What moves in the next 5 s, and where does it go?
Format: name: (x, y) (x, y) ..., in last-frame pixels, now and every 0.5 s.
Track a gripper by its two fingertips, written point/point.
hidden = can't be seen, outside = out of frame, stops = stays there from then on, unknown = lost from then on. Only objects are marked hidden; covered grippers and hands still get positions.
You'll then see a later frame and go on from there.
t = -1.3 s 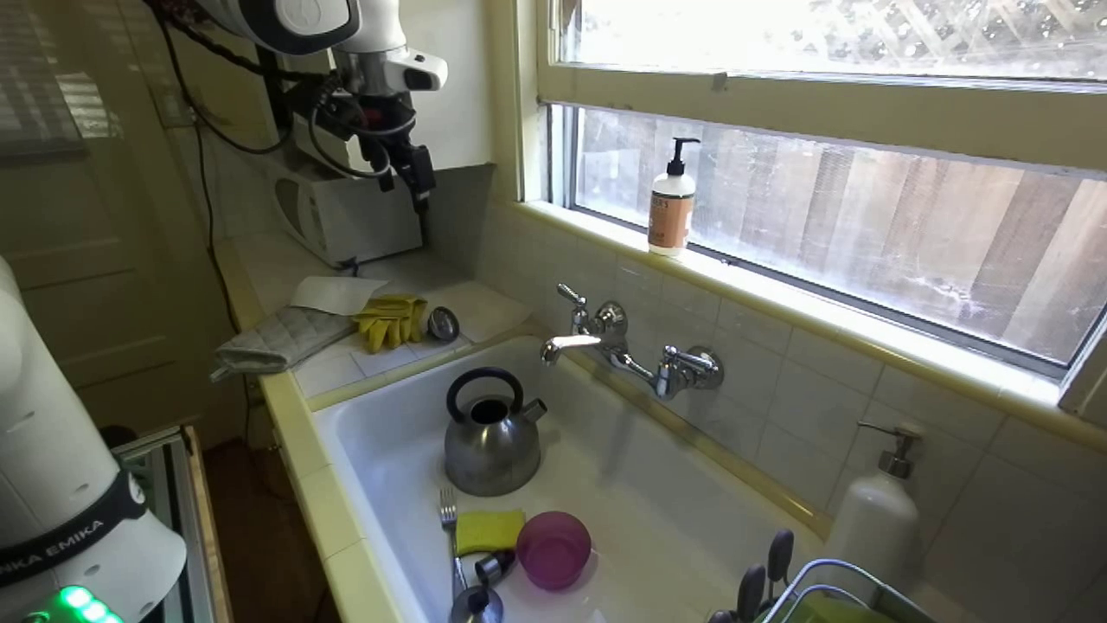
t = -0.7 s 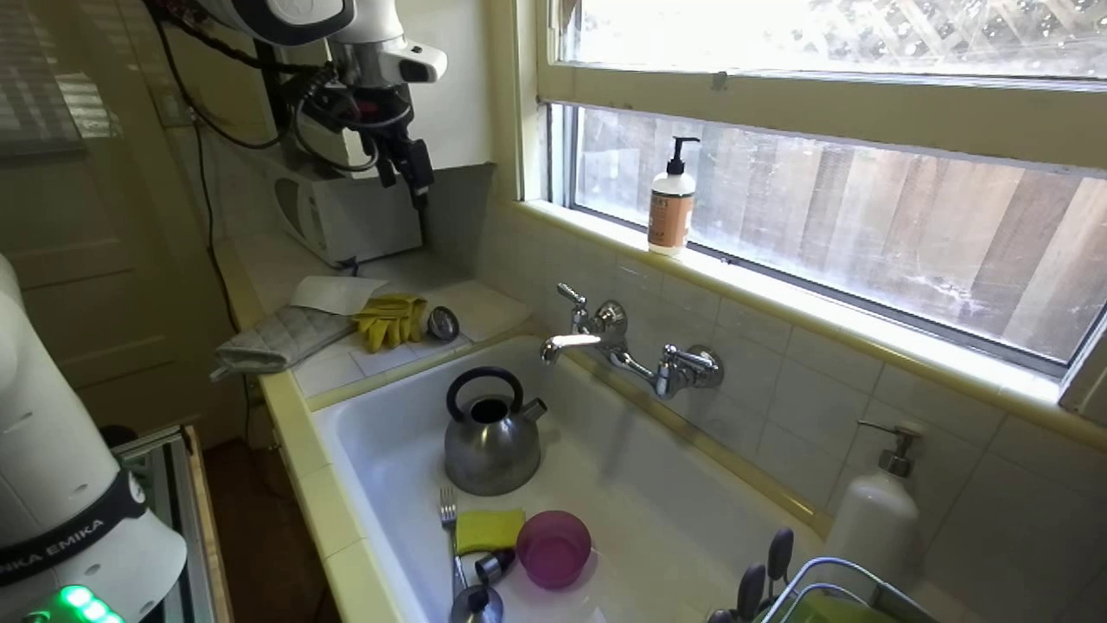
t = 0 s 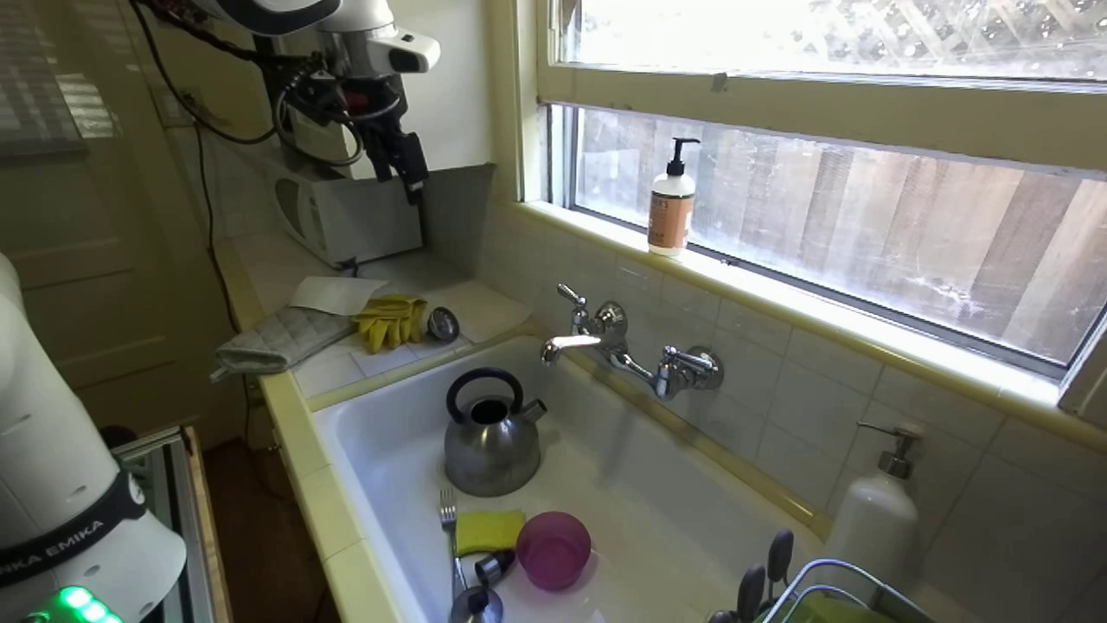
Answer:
gripper: (417, 203)/(388, 183) (417, 203)/(388, 182) (408, 209)/(370, 191) (404, 225)/(362, 209) (386, 238)/(345, 218) (375, 242)/(335, 221) (373, 258)/(335, 234) (368, 262)/(333, 238) (338, 268)/(302, 244) (331, 289)/(294, 265) (333, 288)/(296, 265)

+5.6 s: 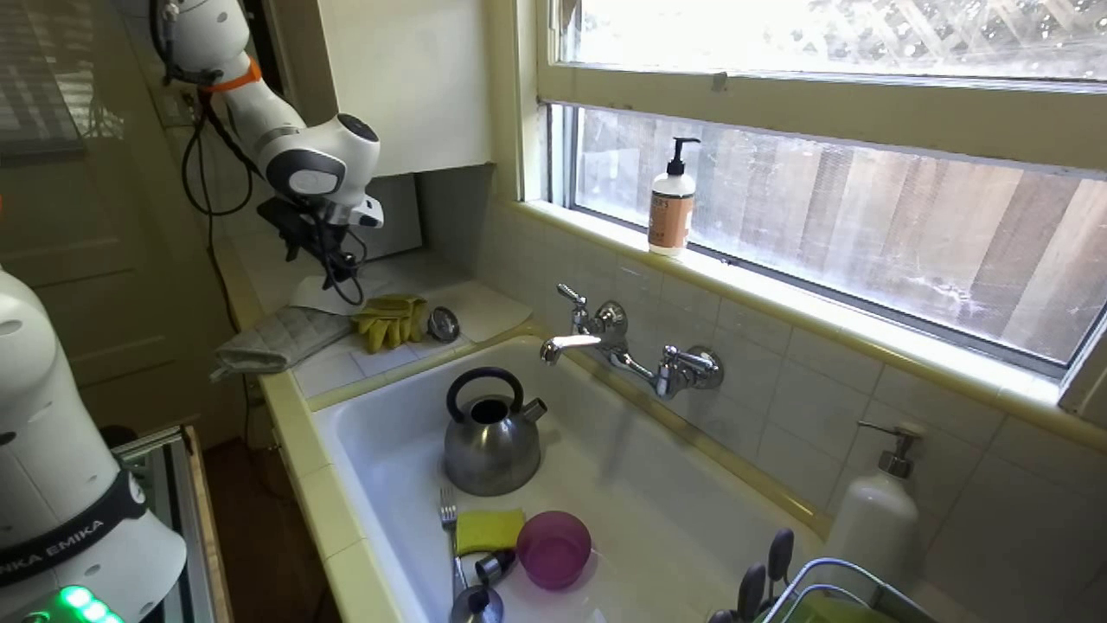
gripper: (326, 287)/(291, 262) (315, 292)/(285, 264) (307, 304)/(281, 276) (304, 323)/(274, 299) (306, 322)/(276, 299) (311, 326)/(281, 304) (325, 326)/(296, 305) (325, 336)/(296, 316) (322, 341)/(302, 329) (316, 336)/(311, 333) (318, 333)/(314, 330)

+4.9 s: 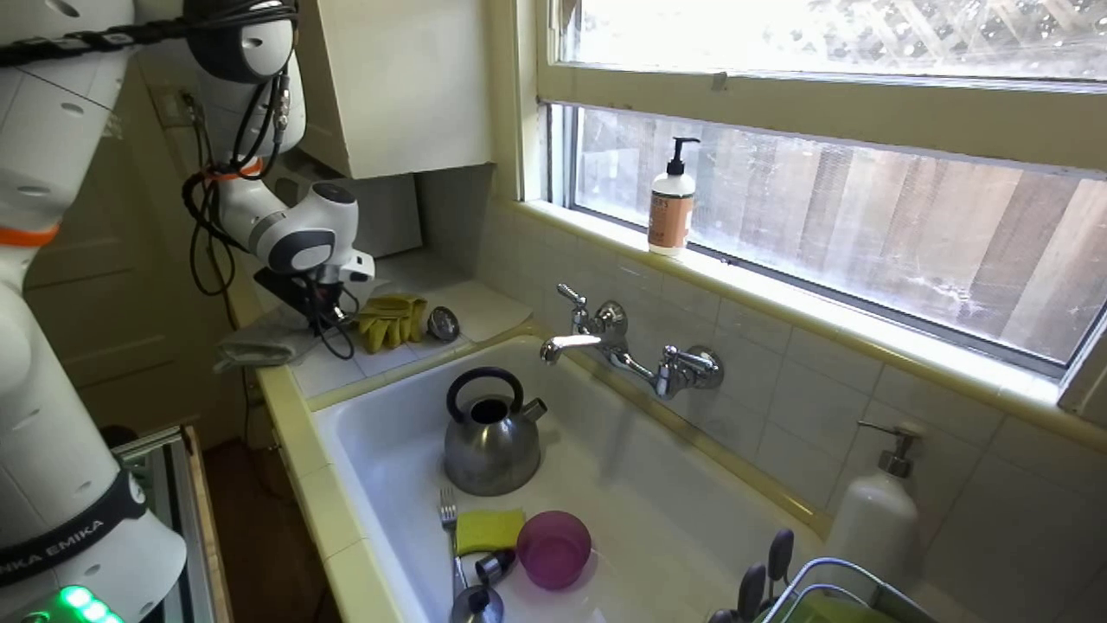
grey oven mitt: (285, 334) (283, 330) (274, 324) (267, 304) (253, 282) (257, 271) (271, 263) (273, 257) (296, 237) (324, 194) (364, 145)
white paper towel: (341, 292) (342, 290) (344, 293) (342, 301) (338, 309) (329, 315) stops
gripper: (318, 334)/(314, 331) (308, 322)/(304, 320) (300, 309)/(296, 307) (297, 288)/(293, 285) (288, 266)/(283, 263) (294, 257)/(291, 253) (303, 246)/(302, 243) (303, 242)/(302, 239) (317, 227)/(317, 224) (352, 178)/(353, 175) (387, 124)/(390, 121)

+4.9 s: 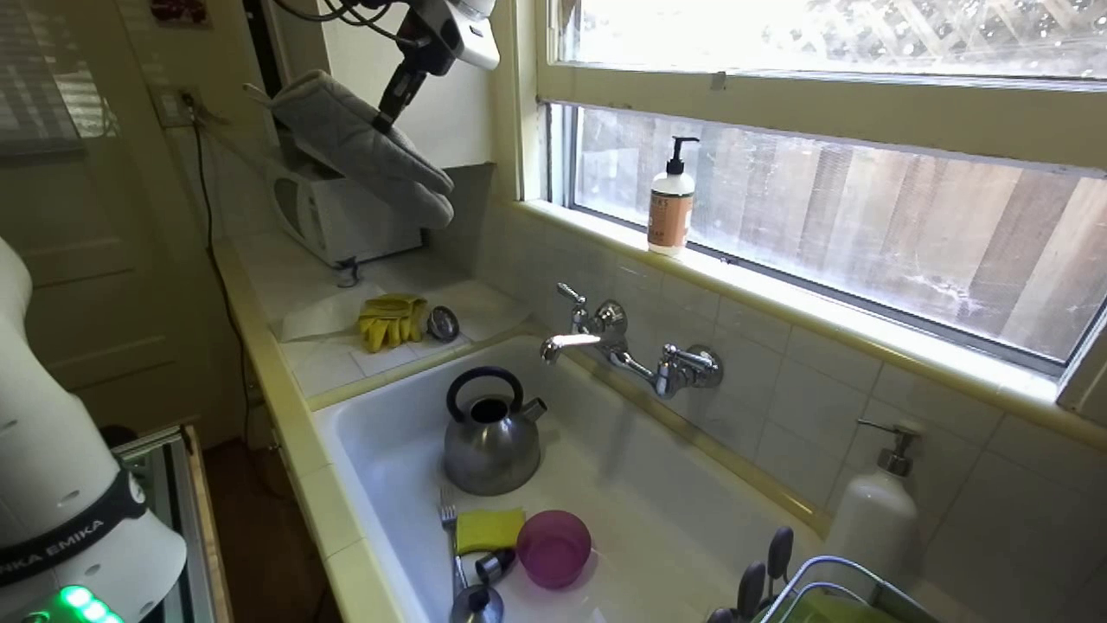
grey oven mitt: (362, 149) (383, 122) (405, 95) (427, 61) (449, 26) (469, 3) (487, 2) (504, 0) (512, 0) stops
gripper: (382, 131)/(385, 128) (402, 87)/(405, 84) (415, 74)/(418, 71) (438, 16)/(442, 13) outside outside outside stops

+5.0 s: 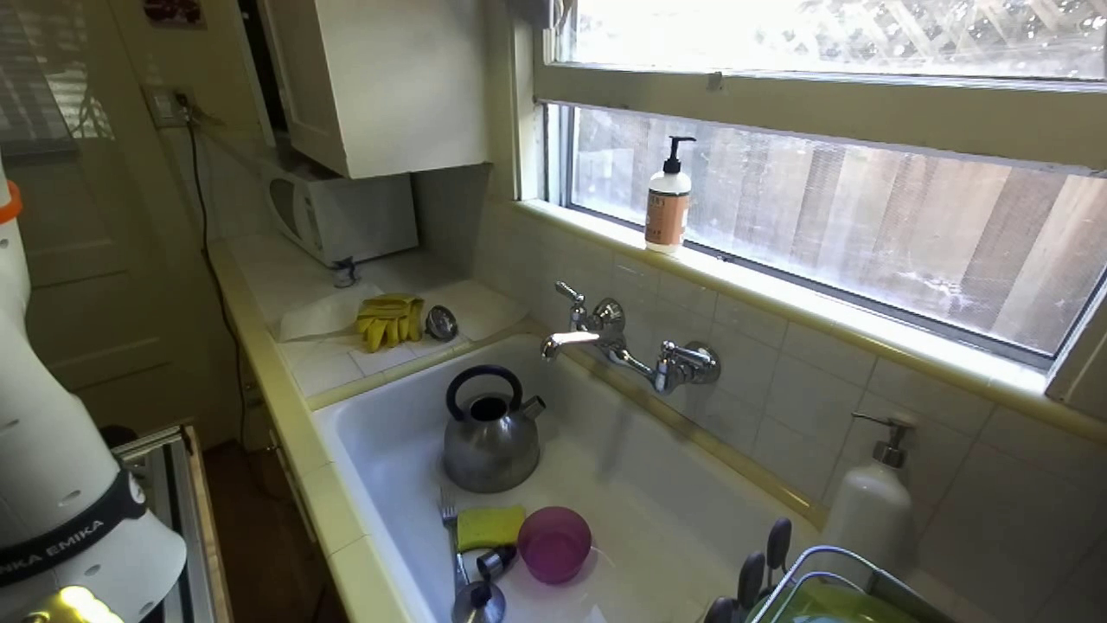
grey oven mitt: (515, 0) (517, 0) (519, 0) (542, 0) hidden hidden hidden hidden (535, 0) (519, 0) (507, 0)

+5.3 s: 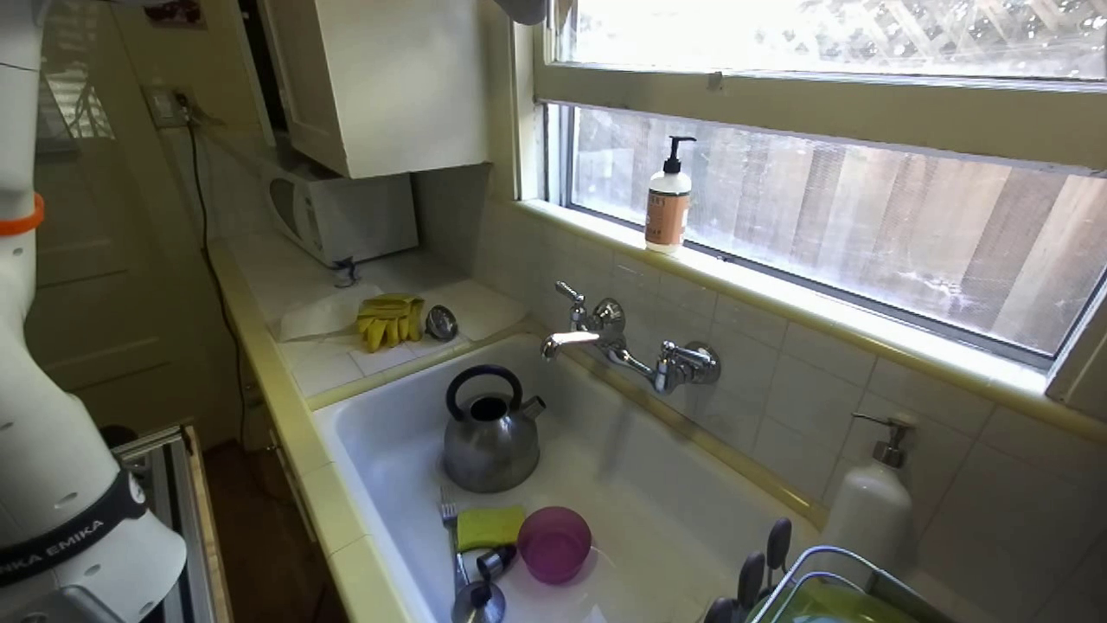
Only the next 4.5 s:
grey oven mitt: (509, 0) (522, 0) (514, 0) (503, 0) (496, 0) (490, 0) (484, 0) (476, 0) stops

